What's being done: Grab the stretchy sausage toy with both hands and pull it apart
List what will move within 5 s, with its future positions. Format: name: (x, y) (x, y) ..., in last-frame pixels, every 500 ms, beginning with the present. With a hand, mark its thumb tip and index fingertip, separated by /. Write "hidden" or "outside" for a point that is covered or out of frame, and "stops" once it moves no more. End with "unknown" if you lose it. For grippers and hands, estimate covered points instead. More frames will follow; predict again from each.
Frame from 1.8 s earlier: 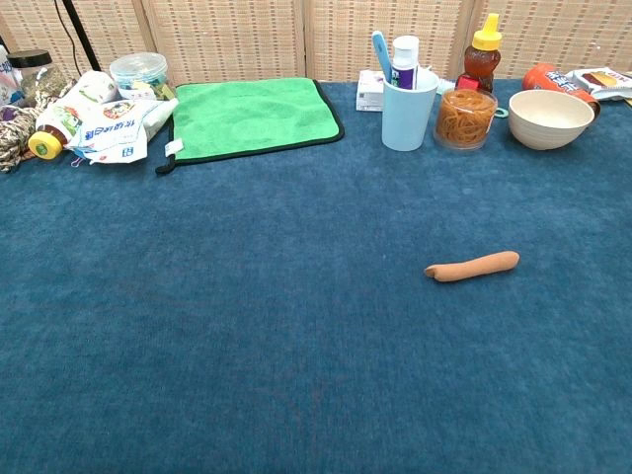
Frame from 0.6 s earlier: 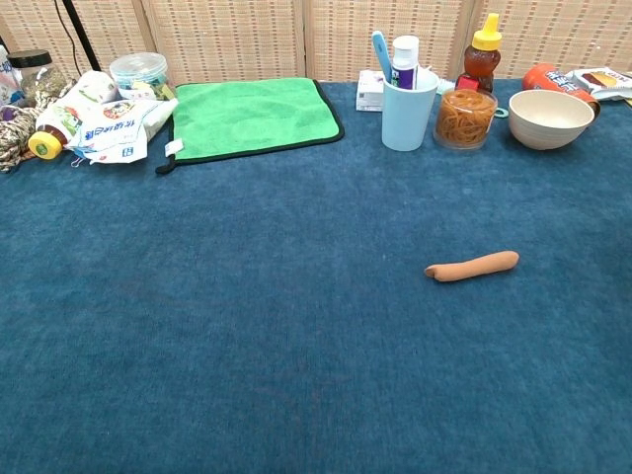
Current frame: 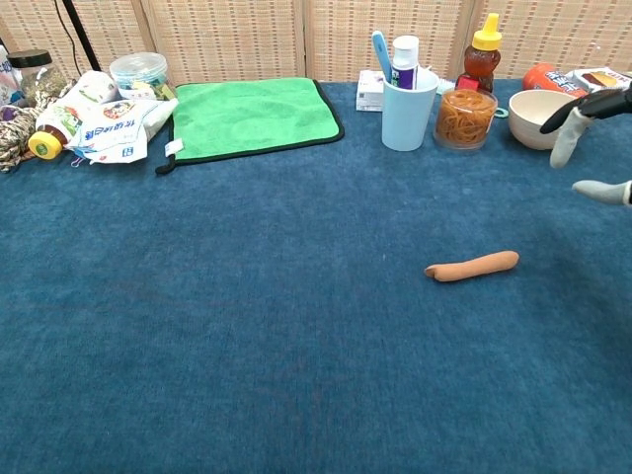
orange stretchy sausage toy: (472, 268) (472, 268) (472, 268) (472, 268) (474, 270) (474, 265) (472, 237) (445, 199) (397, 178) (356, 189) (335, 194)
left robot hand: outside outside outside outside outside outside outside outside (162, 147)/(211, 107) (220, 169)/(277, 121) (242, 183)/(305, 134)
right robot hand: (575, 186)/(556, 165) (538, 226)/(522, 207) (517, 248)/(501, 230) (502, 266)/(487, 248) (499, 272)/(490, 255) (498, 268)/(492, 252) (497, 245)/(491, 229) (473, 212)/(468, 194) (429, 197)/(426, 176) (390, 207)/(388, 188) (370, 213)/(369, 193)

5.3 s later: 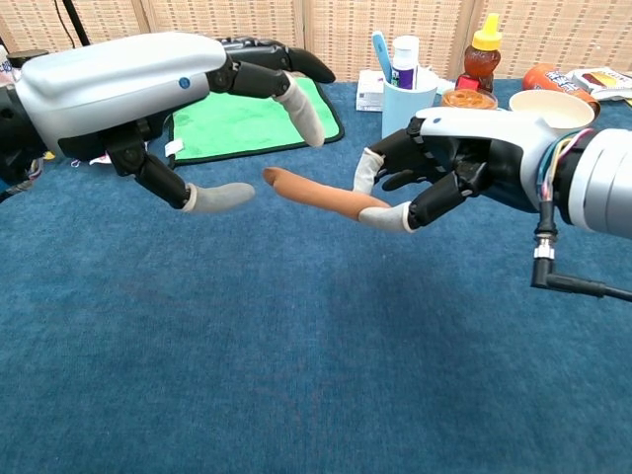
orange stretchy sausage toy: (325, 197) (320, 189) (327, 177) (330, 172) (331, 172) (330, 173) (331, 171) (333, 167) (334, 161) (331, 154) (318, 136)
left robot hand: (252, 191)/(317, 143) (273, 191)/(327, 153) (280, 181)/(329, 146) (286, 178)/(330, 148) (292, 175)/(327, 153) (296, 174)/(324, 155) (299, 166)/(321, 153) (300, 155)/(321, 145) (289, 137)/(308, 128) (245, 95)/(264, 85) (196, 55)/(214, 45)
right robot hand: (360, 215)/(360, 195) (354, 209)/(355, 191) (361, 202)/(364, 184) (366, 200)/(370, 181) (367, 200)/(371, 181) (366, 201)/(370, 182) (366, 202)/(370, 183) (368, 202)/(373, 183) (380, 204)/(383, 186) (402, 218)/(405, 199) (425, 221)/(428, 203)

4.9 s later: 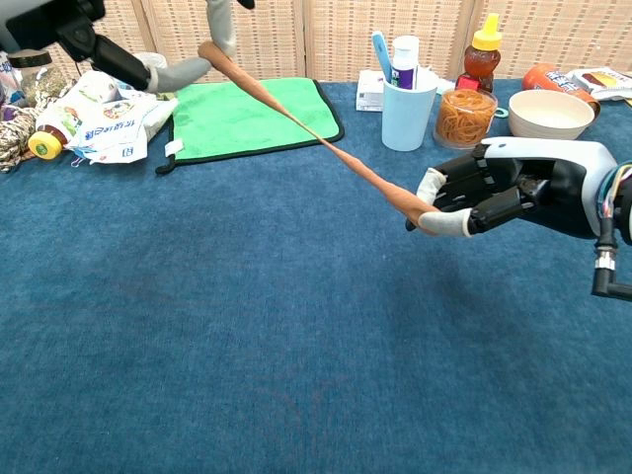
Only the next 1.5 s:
orange stretchy sausage toy: (322, 140) (300, 120) (293, 105) (288, 99)
left robot hand: (208, 63)/(226, 53) (148, 24)/(165, 14) (107, 0)/(124, 0) outside
right robot hand: (421, 220)/(424, 202) (442, 223)/(446, 205) (455, 221)/(459, 204) (468, 225)/(472, 208)

